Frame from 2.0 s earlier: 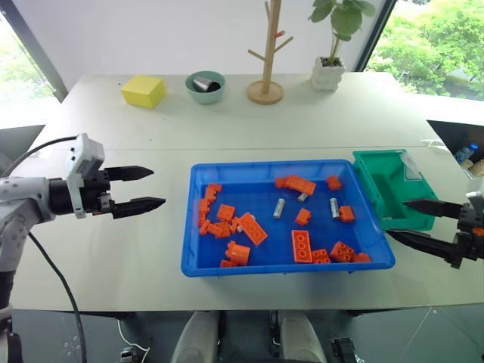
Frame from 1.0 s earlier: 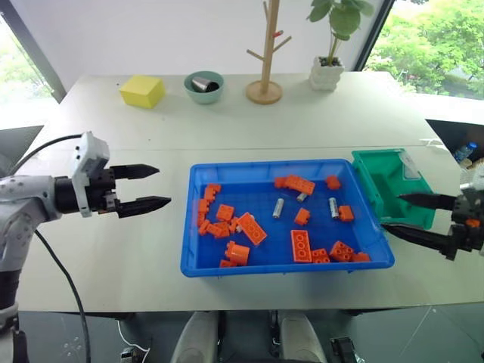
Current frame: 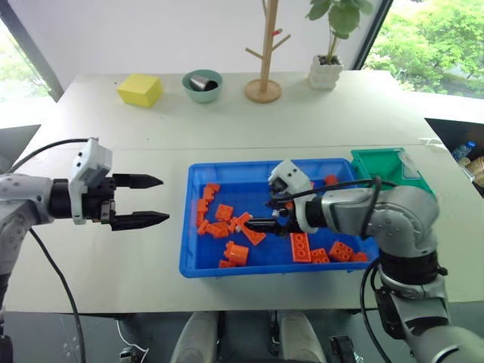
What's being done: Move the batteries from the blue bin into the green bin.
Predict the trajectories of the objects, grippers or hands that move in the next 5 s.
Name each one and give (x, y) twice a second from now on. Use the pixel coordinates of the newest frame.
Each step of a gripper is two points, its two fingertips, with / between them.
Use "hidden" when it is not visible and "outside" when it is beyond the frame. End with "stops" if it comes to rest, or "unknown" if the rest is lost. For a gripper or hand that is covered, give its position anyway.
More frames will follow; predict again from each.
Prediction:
long orange brick: (251, 228) (248, 230) (245, 231) (243, 233) (246, 232) (251, 219) (255, 195) (251, 193) (247, 191) stops
left gripper: (163, 183)/(170, 216) (164, 184)/(170, 218) (165, 185)/(171, 218) (165, 184)/(172, 218) (164, 183)/(170, 217) (166, 179)/(172, 212) (169, 175)/(176, 207) (170, 174)/(177, 206) (171, 173)/(178, 206) (170, 180)/(175, 215) (174, 185)/(177, 222)
right gripper: (265, 203)/(244, 224) (257, 207)/(240, 227) (248, 207)/(237, 228) (242, 209)/(232, 232) (238, 219)/(234, 240) (240, 215)/(244, 228) (245, 194)/(251, 207) (235, 200)/(244, 221) (225, 207)/(236, 235) (232, 210)/(242, 239) (242, 216)/(246, 229)

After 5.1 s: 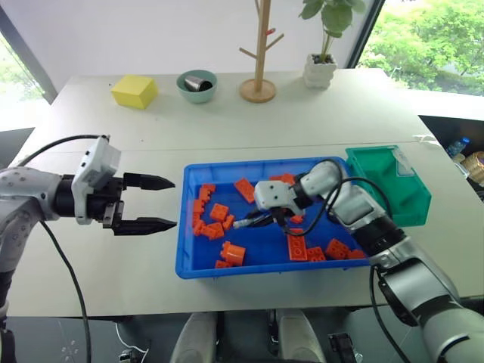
silver battery: (243, 223) (332, 188) (394, 176) hidden hidden hidden (389, 195) (389, 196) (390, 197) hidden hidden
silver battery: hidden hidden (268, 201) (268, 201) (282, 193) (316, 173) (350, 154) (376, 176) (379, 196) hidden hidden
left gripper: (175, 185)/(178, 224) (189, 177)/(191, 215) (195, 173)/(199, 209) (194, 175)/(197, 211) (194, 175)/(197, 211) (195, 173)/(198, 209) (196, 171)/(200, 206) (200, 167)/(203, 203) (203, 165)/(206, 202) stops
right gripper: (244, 218)/(247, 226) (336, 186)/(333, 194) (371, 180)/(364, 189) (300, 187)/(290, 201) (286, 183)/(275, 199) (319, 166)/(311, 177) (352, 150)/(347, 156) (358, 147)/(344, 157) (334, 147)/(313, 163) (301, 174)/(285, 196) (295, 175)/(282, 192)

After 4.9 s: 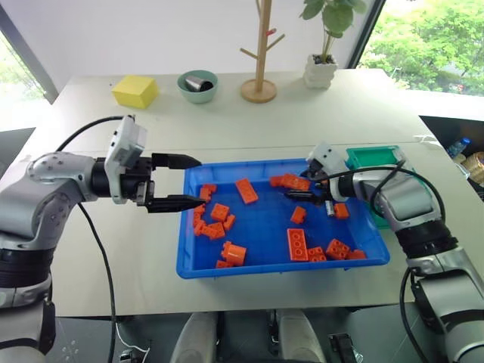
silver battery: hidden hidden hidden (377, 195) (377, 195) (377, 195) (377, 195) (379, 196) (382, 202) (382, 209) hidden
silver battery: (298, 193) (298, 192) hidden (298, 191) (298, 191) (299, 193) (300, 192) (344, 177) (403, 188) (389, 211) hidden
long orange brick: (296, 182) (276, 178) (250, 201) (242, 205) (242, 205) (242, 205) (242, 205) (244, 205) stops
left gripper: (202, 164)/(206, 201) (203, 160)/(206, 198) (203, 159)/(207, 197) (207, 159)/(210, 197) (207, 160)/(210, 199) (205, 158)/(209, 196) (204, 156)/(209, 194) (208, 155)/(212, 193) (213, 155)/(217, 192) stops
right gripper: (299, 175)/(284, 194) (282, 173)/(272, 185) (273, 176)/(261, 197) (302, 179)/(305, 208) (299, 175)/(306, 204) (295, 181)/(301, 201) (296, 188)/(298, 195) (342, 174)/(340, 180) (409, 164)/(393, 173) (393, 164)/(367, 179) (359, 177)/(343, 193)

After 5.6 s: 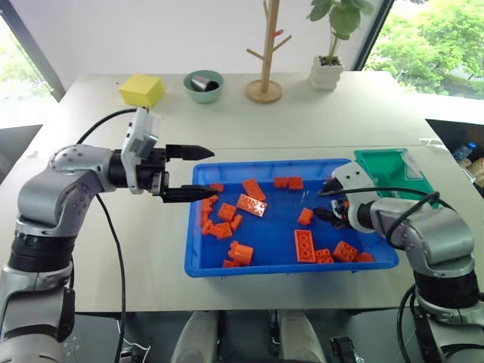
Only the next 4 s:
silver battery: hidden (396, 197) (396, 197) (396, 197) (396, 197) (398, 198) (399, 201) (392, 204) (390, 206)
silver battery: (335, 209) (335, 209) (335, 209) (335, 210) (326, 209) (330, 190) (361, 162) (386, 206) (386, 208)
left gripper: (215, 154)/(219, 191) (216, 154)/(219, 191) (216, 150)/(220, 188) (219, 148)/(223, 185) (221, 146)/(225, 183) (220, 146)/(225, 183) (219, 146)/(223, 183) (219, 144)/(222, 180) (204, 158)/(206, 192)
right gripper: (318, 194)/(313, 210) (315, 199)/(320, 218) (314, 197)/(315, 211) (313, 203)/(318, 215) (315, 208)/(317, 219) (330, 191)/(326, 199) (370, 155)/(358, 159) (427, 166)/(389, 169) (427, 185)/(401, 213)

